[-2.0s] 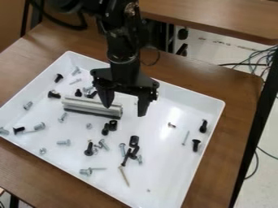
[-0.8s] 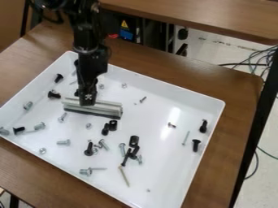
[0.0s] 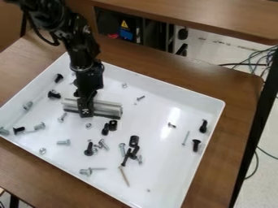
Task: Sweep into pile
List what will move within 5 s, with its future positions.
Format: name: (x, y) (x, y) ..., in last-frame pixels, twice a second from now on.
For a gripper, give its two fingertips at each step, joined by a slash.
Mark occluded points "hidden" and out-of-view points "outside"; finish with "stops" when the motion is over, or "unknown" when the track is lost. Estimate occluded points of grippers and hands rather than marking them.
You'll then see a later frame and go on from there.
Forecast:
aluminium sweeper bar: (92, 108) (98, 104) (104, 100) (127, 126) (150, 152) (154, 153) (145, 139) (137, 124) (119, 109) (89, 92) (104, 103)
black spacer: (113, 125) (113, 125) (113, 125) (113, 125) (113, 125) (113, 125) (113, 125) (113, 125) (101, 121) (71, 110) (58, 108)
black spacer: (134, 141) (134, 141) (134, 141) (134, 141) (134, 141) (133, 141) (131, 141) (128, 141) stops
silver bolt: (63, 118) (56, 126) (50, 135) stops
black round-head bolt: (54, 95) (54, 95) (54, 95) (54, 95) (54, 95) (54, 95) (54, 95) (54, 95) (54, 95) (54, 95) (49, 97)
short black screw: (77, 93) (76, 93) (75, 92) (76, 93) (77, 93) (77, 93) (76, 93) (75, 93) (72, 93) (66, 94) (62, 92)
short silver bolt: (139, 159) (139, 159) (139, 159) hidden hidden hidden hidden hidden (160, 155) (160, 155) hidden
black robot gripper: (89, 104)/(86, 117) (93, 101)/(93, 113) (96, 99)/(99, 109) (121, 125)/(123, 136) (145, 151)/(148, 162) (148, 152)/(154, 162) (139, 137)/(148, 145) (129, 122)/(142, 129) (110, 108)/(125, 113) (78, 95)/(91, 101) (94, 107)/(105, 114)

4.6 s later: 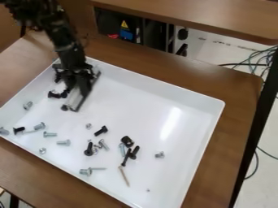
aluminium sweeper bar: (83, 89) (110, 107) (136, 124) (163, 142) (176, 150) (174, 153) (124, 145) (88, 126) (72, 111) (66, 105) (61, 102)
black spacer: (65, 107) (56, 109) (48, 110) (39, 112) (38, 112) (38, 112) (38, 112) (38, 112) (36, 112) hidden hidden
large black countersunk screw: (89, 149) (89, 149) (89, 149) (89, 149) (89, 149) (87, 149) (79, 147) (57, 135) (39, 123) (32, 124) (26, 129)
thick silver bolt: (86, 172) (86, 172) (86, 172) (86, 172) (86, 172) (84, 170) (75, 163) (61, 151) (57, 158) stops
thin silver screw: (98, 169) (98, 169) (98, 169) (98, 169) (98, 169) (98, 169) hidden hidden hidden hidden (32, 128)
silver bolt: (104, 144) (104, 144) (104, 144) (104, 144) (104, 144) (104, 144) hidden hidden (59, 109) hidden hidden
silver bolt: (64, 142) (64, 142) (64, 142) (64, 142) (64, 142) (64, 142) (64, 142) (48, 136) (31, 129) (25, 130) (17, 133)
silver bolt: (50, 135) (50, 135) (50, 135) (50, 135) (50, 135) (50, 135) (50, 135) (45, 133) (29, 129) (22, 132) (14, 137)
thick silver bolt: (40, 126) (40, 126) (40, 126) (40, 126) (40, 126) (40, 126) (40, 126) (39, 125) (33, 121) (25, 118) (17, 116)
black countersunk screw: (19, 130) (19, 130) (19, 130) (19, 130) (19, 130) (19, 130) (19, 130) (19, 130) (18, 129) (14, 128) (8, 127)
black round-head bolt: (54, 95) (47, 98) (41, 100) (35, 103) stops
short black screw: (64, 94) (62, 92) (59, 89) (57, 87) (56, 87) (56, 87) (56, 87) (56, 87) (56, 87) hidden hidden
silver nut: (89, 126) (89, 126) (89, 126) (89, 126) (89, 126) (89, 126) hidden hidden (55, 91) hidden hidden
thin silver screw: hidden hidden hidden (60, 110) (53, 114) (46, 118) (47, 117) (47, 116) (46, 114) hidden hidden
black robot gripper: (72, 93)/(84, 98) (99, 111)/(110, 118) (126, 129)/(137, 137) (152, 147)/(163, 156) (166, 154)/(177, 164) (165, 156)/(175, 166) (114, 148)/(124, 157) (80, 128)/(87, 138) (66, 111)/(70, 121) (60, 106)/(65, 115) (56, 103)/(63, 112)

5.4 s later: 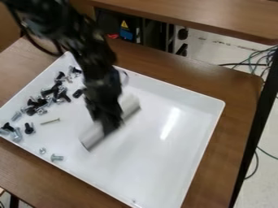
aluminium sweeper bar: (110, 123) (119, 151) (112, 150) (88, 134) (71, 122) (61, 117) (52, 100) (53, 97) (53, 95) (85, 105) (94, 116)
black round-head bolt: (46, 92) (46, 92) (46, 92) (46, 92) (46, 92) hidden hidden hidden hidden (57, 83) (57, 83)
black countersunk screw: (41, 102) (41, 102) (41, 102) (41, 102) (41, 102) (41, 103) hidden hidden hidden (44, 97) (44, 97)
black socket bolt: (56, 87) (56, 87) (56, 87) (56, 87) hidden hidden hidden hidden (66, 74) stops
black spacer: (31, 111) (31, 111) (31, 111) (31, 111) (31, 111) (31, 111) hidden hidden hidden (37, 106) (37, 106)
black spacer: (78, 94) (78, 94) (78, 94) hidden (78, 94) (78, 94) (81, 88) (82, 83) (84, 79) hidden hidden
large black countersunk screw: (29, 129) (29, 129) (29, 129) (29, 129) (29, 129) (23, 130) (19, 122) (19, 122) (19, 122) (18, 125) (18, 125)
thin black bolt: (56, 96) (56, 96) (56, 96) (56, 96) hidden hidden hidden hidden hidden (66, 80) (66, 80)
black round-head bolt: (65, 96) (65, 96) (65, 96) (65, 96) hidden (66, 98) hidden hidden hidden (66, 84) (66, 84)
long brass screw: (50, 122) (50, 119) (50, 118) (50, 121) (49, 119) hidden hidden hidden hidden (56, 112) (55, 116)
thick silver bolt: (57, 158) (57, 158) (57, 158) (55, 157) (48, 152) (51, 153) (55, 153) (57, 153) (59, 152) (57, 153) (54, 153)
thin silver screw: (33, 128) (33, 128) (33, 128) (33, 128) (33, 128) hidden hidden hidden hidden (51, 101) (51, 101)
silver bolt: (50, 101) (50, 101) (50, 101) (50, 101) (50, 101) hidden hidden hidden hidden (50, 85) (50, 85)
silver bolt: (42, 111) (42, 111) (42, 111) (42, 111) (42, 111) (40, 110) hidden hidden hidden (47, 101) (47, 101)
black round-head bolt: (33, 103) (33, 103) (33, 103) (33, 103) (33, 103) (33, 103) (33, 96) hidden hidden (40, 99) (40, 99)
short black screw: (58, 84) (58, 84) (58, 84) (58, 84) hidden hidden hidden hidden hidden (50, 90) (50, 90)
short black screw: (76, 71) hidden hidden hidden (76, 71) (76, 71) (76, 71) (79, 70) (82, 69) hidden hidden
short silver bolt: (60, 101) (60, 101) (60, 101) (60, 101) hidden hidden hidden hidden hidden (60, 86) (60, 86)
black robot gripper: (101, 125)/(109, 135) (109, 155)/(118, 164) (104, 153)/(112, 163) (81, 134)/(87, 145) (63, 122)/(69, 132) (53, 118)/(57, 128) (45, 100)/(49, 110) (46, 98)/(50, 108) (48, 96)/(52, 106) (77, 105)/(82, 115) (87, 118)/(92, 128)

